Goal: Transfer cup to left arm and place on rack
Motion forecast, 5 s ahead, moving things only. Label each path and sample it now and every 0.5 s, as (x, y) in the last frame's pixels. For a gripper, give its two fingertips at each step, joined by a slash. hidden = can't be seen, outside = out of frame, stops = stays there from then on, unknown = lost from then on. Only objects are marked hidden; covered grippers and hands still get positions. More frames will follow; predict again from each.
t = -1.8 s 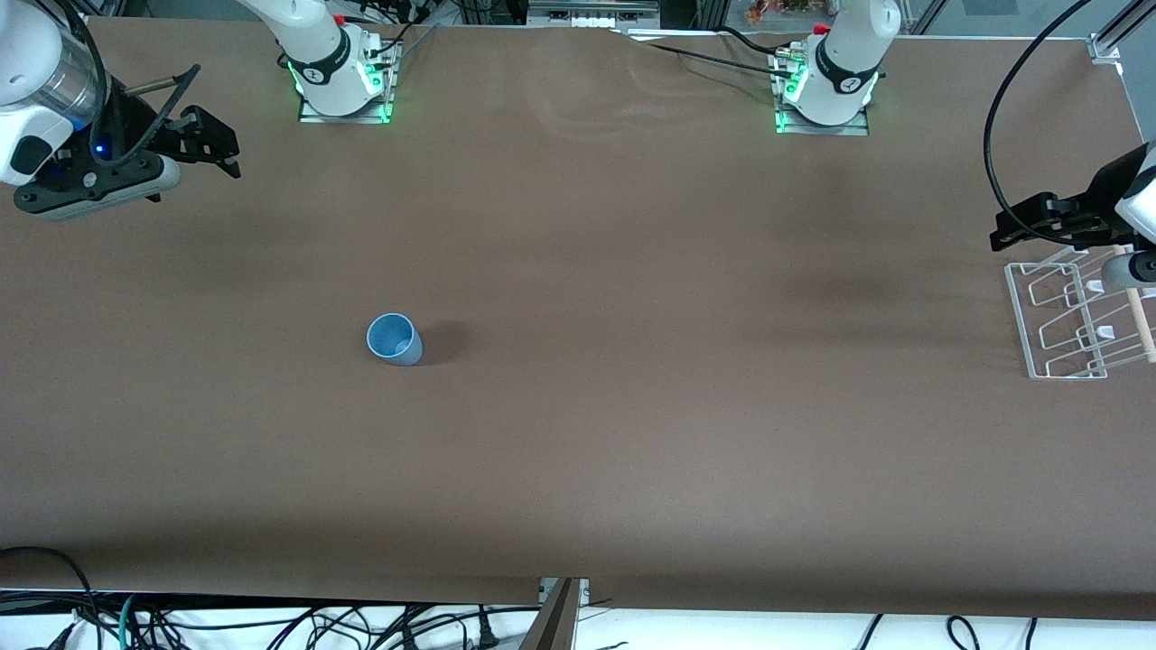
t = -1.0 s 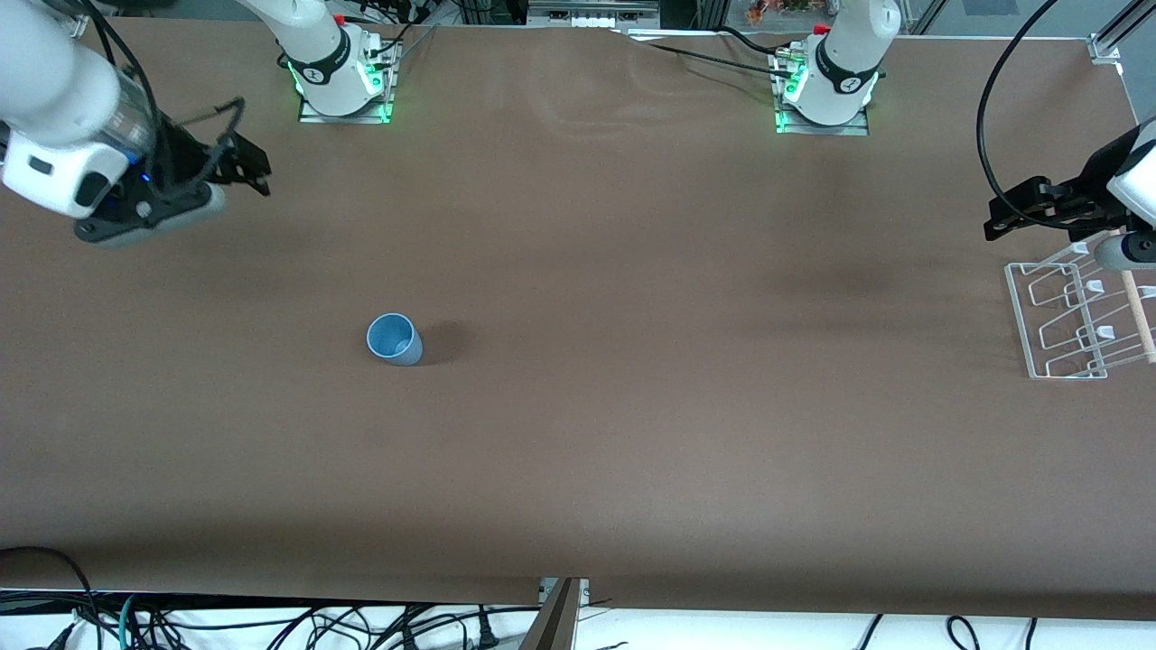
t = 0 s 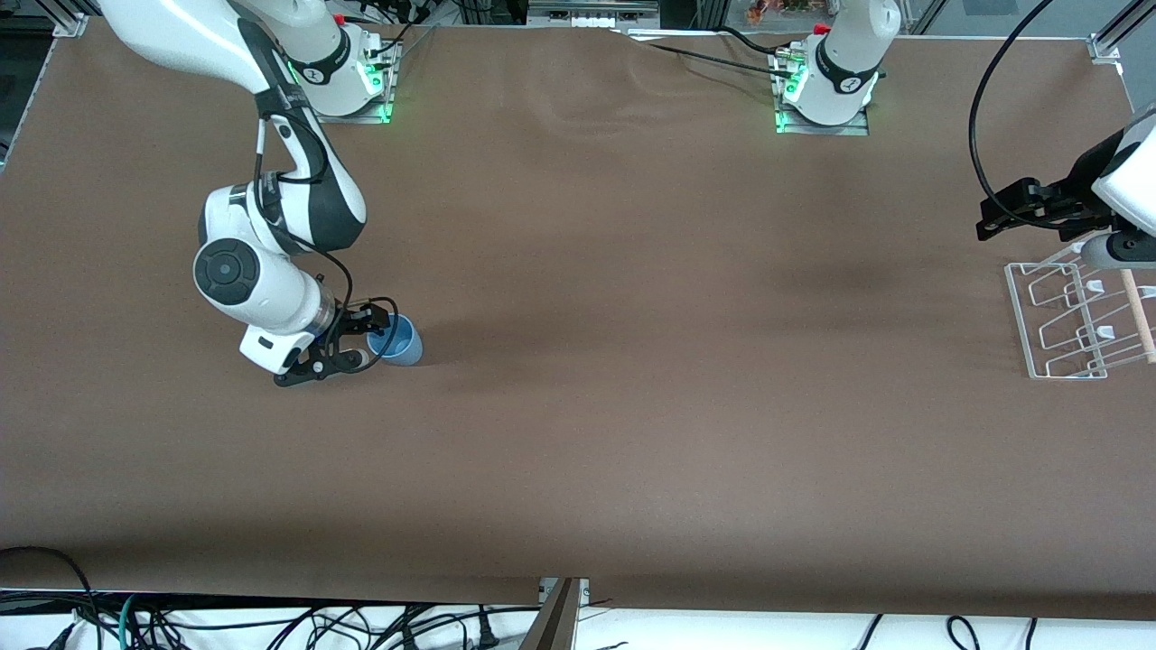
blue cup: (394, 339) (394, 339) (401, 336) (472, 307) (611, 273) (710, 266) (735, 276) (735, 276) (735, 276) (734, 278) (746, 283)
robot's left gripper: (982, 233)/(1057, 234) (981, 233)/(1056, 234) (972, 231)/(1045, 233) (963, 227)/(1033, 231) (939, 227)/(997, 263) (900, 219)/(925, 281) (847, 205)/(857, 273) (783, 241)/(794, 308) (759, 247)/(768, 313) (748, 257)/(756, 316) (745, 265)/(751, 311)
robot's right gripper: (327, 344)/(377, 331) (339, 351)/(386, 340) (369, 347)/(378, 345) (434, 311)/(437, 311) (592, 251)/(594, 252) (706, 245)/(707, 248) (728, 249)/(729, 253) stops

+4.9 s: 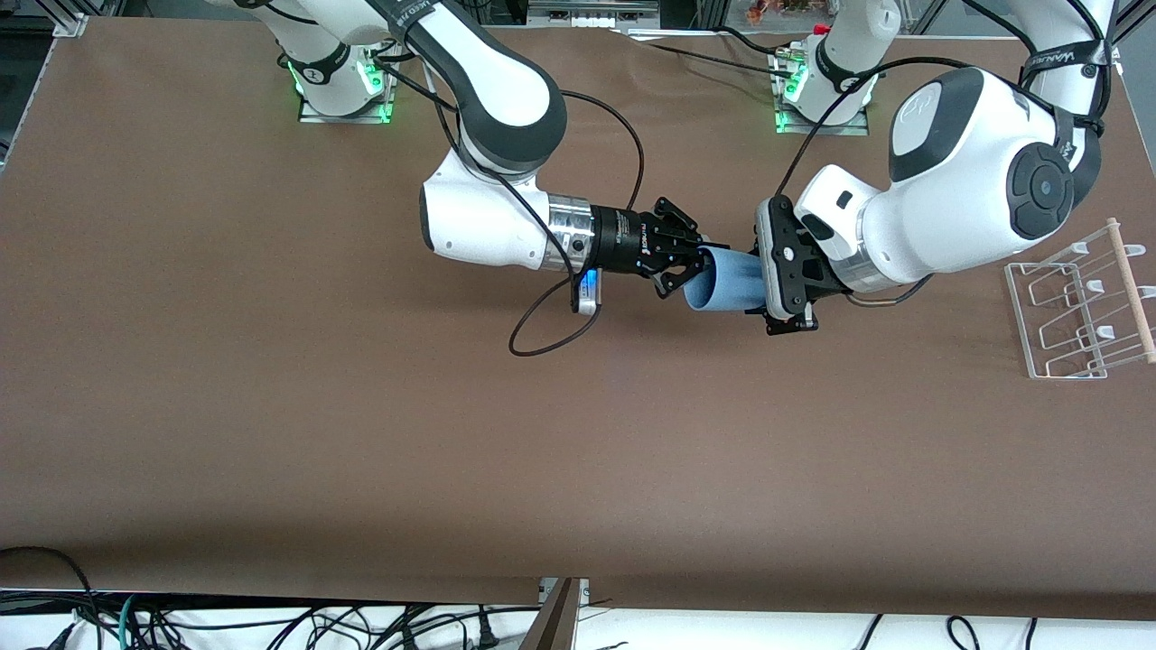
blue cup: (733, 280) (793, 295) (852, 310) (978, 305) (1049, 300) hidden hidden hidden hidden (1140, 293) (1144, 296)
robot's left gripper: (745, 265)/(751, 311) (756, 269)/(763, 315) (848, 285)/(860, 329) (1014, 274)/(1036, 314) outside outside outside outside outside stops
robot's right gripper: (728, 253)/(729, 256) (727, 244)/(730, 267) (665, 244)/(675, 309) (529, 205)/(552, 264) (367, 179)/(403, 208) (249, 217)/(308, 217) (211, 243)/(278, 234) (152, 248)/(220, 245) (156, 238)/(223, 236) (151, 250)/(218, 242) (148, 254)/(216, 245)

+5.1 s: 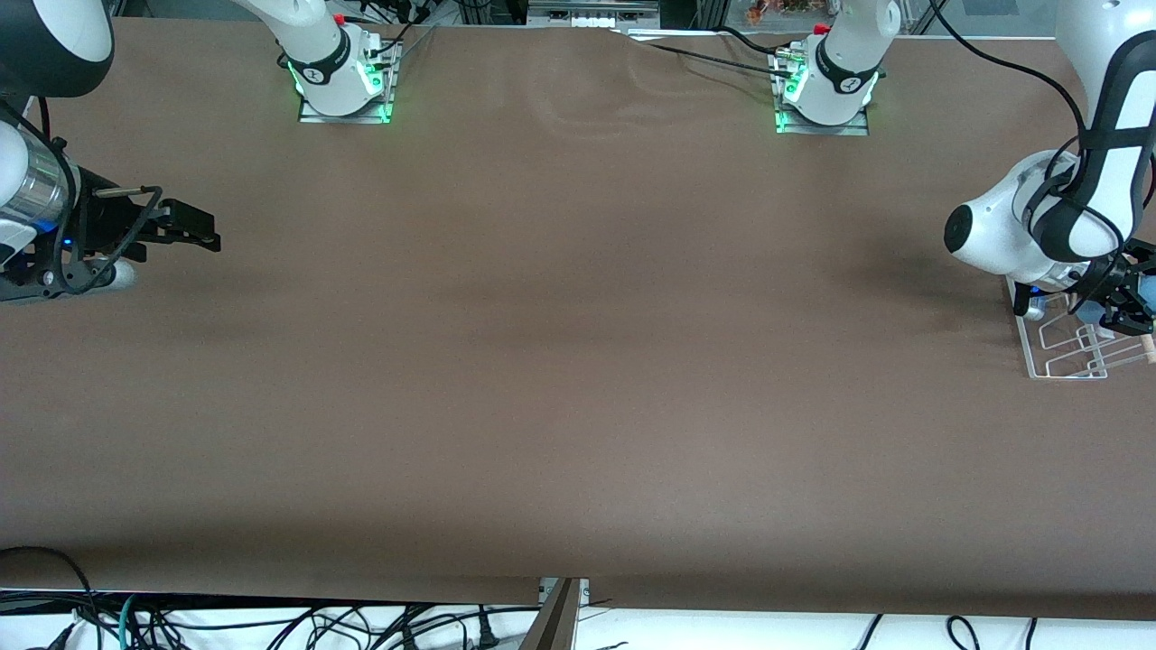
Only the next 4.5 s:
blue cup: (1145, 296) hidden hidden hidden hidden (1134, 302) hidden hidden hidden (1057, 298)
robot's left gripper: outside outside outside outside outside outside/(1153, 329) (1150, 285)/(1138, 336) (1137, 266)/outside (1135, 259)/outside (1067, 263)/(1154, 289)

